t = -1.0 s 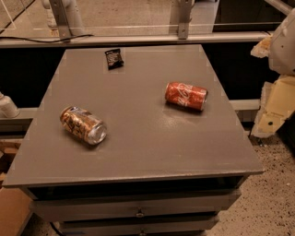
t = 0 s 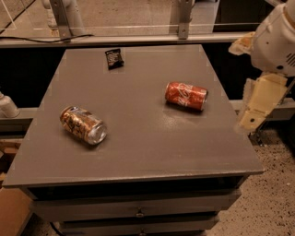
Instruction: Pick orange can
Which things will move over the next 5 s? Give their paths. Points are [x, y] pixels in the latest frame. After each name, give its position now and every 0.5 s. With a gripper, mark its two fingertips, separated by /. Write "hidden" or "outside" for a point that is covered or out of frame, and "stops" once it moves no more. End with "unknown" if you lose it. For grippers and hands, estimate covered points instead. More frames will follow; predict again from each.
robot gripper: [240, 131]/[230, 50] [213, 134]/[202, 51] [194, 140]/[181, 55] [172, 143]/[158, 62] [151, 146]/[134, 69] [130, 149]/[115, 75] [111, 154]/[104, 82] [92, 158]/[93, 88] [83, 158]/[90, 95] [81, 155]/[89, 100] [82, 147]/[90, 109]

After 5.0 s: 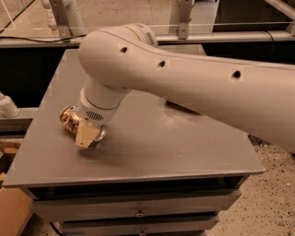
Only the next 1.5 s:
orange can: [83, 124] [80, 124] [84, 114] [88, 104]
robot gripper: [82, 147]/[90, 109] [85, 141]/[92, 116] [89, 133]/[97, 107] [93, 124]/[101, 98]

